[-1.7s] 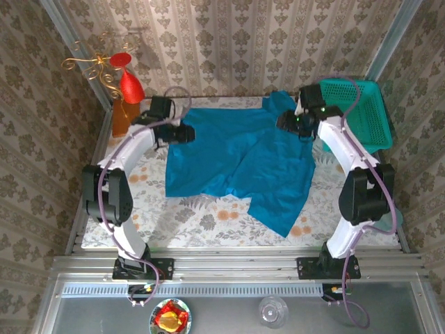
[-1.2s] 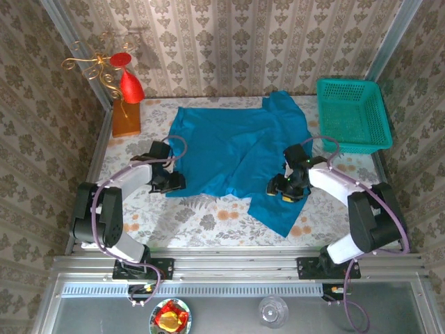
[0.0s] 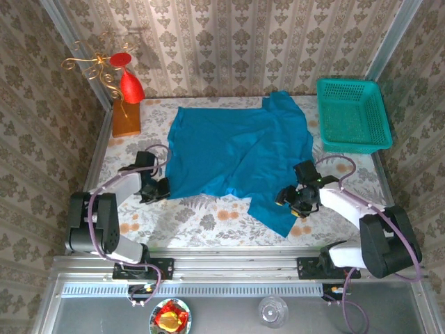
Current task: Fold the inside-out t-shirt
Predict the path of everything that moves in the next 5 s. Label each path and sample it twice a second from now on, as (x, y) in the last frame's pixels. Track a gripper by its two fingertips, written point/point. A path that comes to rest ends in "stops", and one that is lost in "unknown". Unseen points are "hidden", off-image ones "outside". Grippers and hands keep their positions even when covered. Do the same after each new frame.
blue t-shirt: (246, 159) (247, 163) (248, 168) (249, 171) (250, 171) stops
robot's left gripper: (167, 196)/(167, 196) (161, 203)/(161, 203) (159, 201)/(159, 201) (155, 208)/(155, 208) (156, 192)/(161, 188) (177, 183)/(180, 181) (170, 175)/(174, 172) (172, 165)/(178, 164) (176, 161)/(181, 161) (177, 164)/(183, 162) (180, 163)/(184, 162)
robot's right gripper: (279, 203)/(292, 211) (296, 208)/(308, 221) (299, 192)/(311, 205) (293, 180)/(305, 190) (289, 181)/(302, 190) (299, 179)/(309, 190) (302, 181)/(313, 192) (297, 186)/(309, 195) stops

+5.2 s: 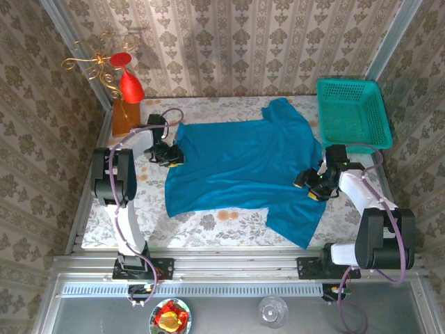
robot's left gripper: (178, 164)/(182, 163) (175, 158)/(175, 158) (165, 157)/(165, 157) (166, 128)/(171, 128) (178, 126)/(183, 127) (174, 128)/(180, 130) (168, 127)/(172, 128) (170, 125)/(173, 125) (175, 123)/(175, 123) (167, 104)/(170, 103) (167, 110)/(171, 108)
robot's right gripper: (297, 185)/(308, 194) (298, 188)/(310, 198) (306, 194)/(319, 203) (302, 188)/(314, 197) (285, 180)/(298, 186) (279, 183)/(293, 188) (286, 186)/(300, 191) (286, 186)/(300, 191) (286, 186)/(300, 191) (287, 187)/(301, 192) (287, 182)/(301, 188)

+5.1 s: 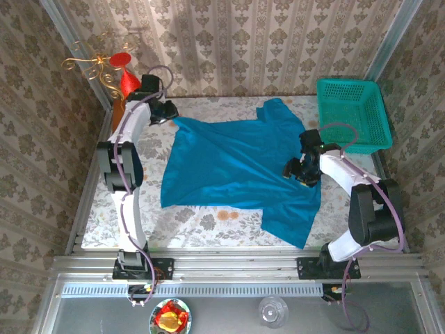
blue t-shirt: (249, 170) (249, 170) (243, 170) (239, 170) (239, 170) (237, 170) (234, 171) stops
robot's left gripper: (171, 117)/(176, 115) (179, 171)/(181, 170) (164, 178)/(166, 177) (164, 179)/(166, 177) (169, 162)/(171, 161) (170, 160)/(171, 159) (165, 162)/(166, 161) (164, 162)/(165, 161) (164, 162)/(165, 161) (161, 163)/(162, 162) (161, 156)/(163, 155)
robot's right gripper: (287, 176)/(301, 182) (274, 133)/(286, 139) (269, 122)/(278, 129) (277, 122)/(287, 129) (287, 128)/(300, 134) (284, 146)/(303, 153) (287, 145)/(307, 153) (288, 143)/(307, 151) (281, 133)/(299, 141) (287, 134)/(305, 142) (286, 131)/(303, 139)

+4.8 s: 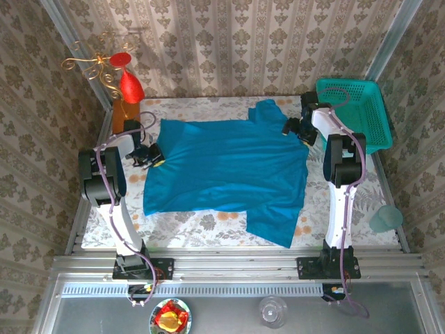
blue t-shirt: (234, 171) (234, 171) (234, 171) (234, 171) (236, 172) (236, 172) (238, 175) (238, 174) (238, 174) (241, 175) (243, 176)
robot's left gripper: (161, 162)/(163, 161) (161, 153)/(164, 152) (162, 192)/(164, 191) (157, 194)/(159, 193) (156, 192)/(158, 190) (160, 197)/(162, 196) (158, 195)/(160, 193) (151, 195)/(154, 193) (151, 195)/(156, 193) (161, 191)/(167, 189) (161, 195)/(166, 194)
robot's right gripper: (287, 134)/(304, 142) (284, 142)/(303, 150) (286, 177)/(304, 185) (290, 175)/(307, 184) (292, 174)/(310, 183) (266, 218)/(286, 225) (277, 225)/(296, 235) (274, 210)/(293, 220) (270, 203)/(288, 212) (282, 201)/(300, 212) (282, 201)/(300, 212)

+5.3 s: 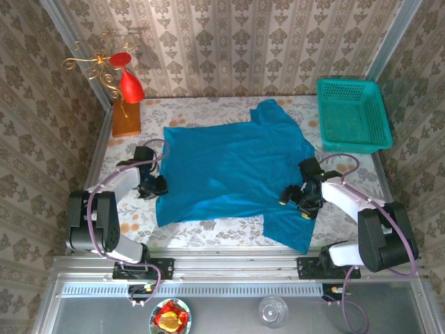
robot's left gripper: (160, 194)/(164, 193) (159, 193)/(165, 191) (161, 194)/(164, 193) (162, 192)/(163, 191) (162, 193)/(163, 193) (157, 187)/(157, 187) (155, 184)/(155, 184) (152, 184)/(155, 182) (155, 198)/(160, 196) (154, 222)/(160, 218) (155, 223)/(162, 220)

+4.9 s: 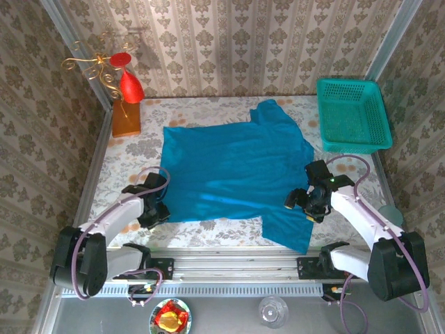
blue t-shirt: (243, 176) (242, 176) (242, 177) (242, 177) (241, 177) (242, 178) (242, 178) (242, 173) (242, 165) (243, 159) (243, 159)
robot's left gripper: (155, 223)/(161, 220) (152, 222)/(160, 217) (151, 223)/(158, 219) (152, 224)/(156, 221) (153, 222)/(154, 222) (153, 222)/(154, 222) (154, 222)/(154, 222) (151, 210)/(151, 210) (155, 189)/(155, 189) (160, 177)/(160, 177) (160, 177)/(160, 177)
robot's right gripper: (289, 206)/(307, 216) (290, 207)/(308, 217) (290, 205)/(308, 215) (291, 204)/(309, 214) (296, 222)/(312, 233) (299, 235)/(308, 245) (304, 239)/(304, 239) (312, 227)/(312, 227) (308, 192)/(308, 192) (304, 170)/(305, 170) (298, 168)/(298, 168)

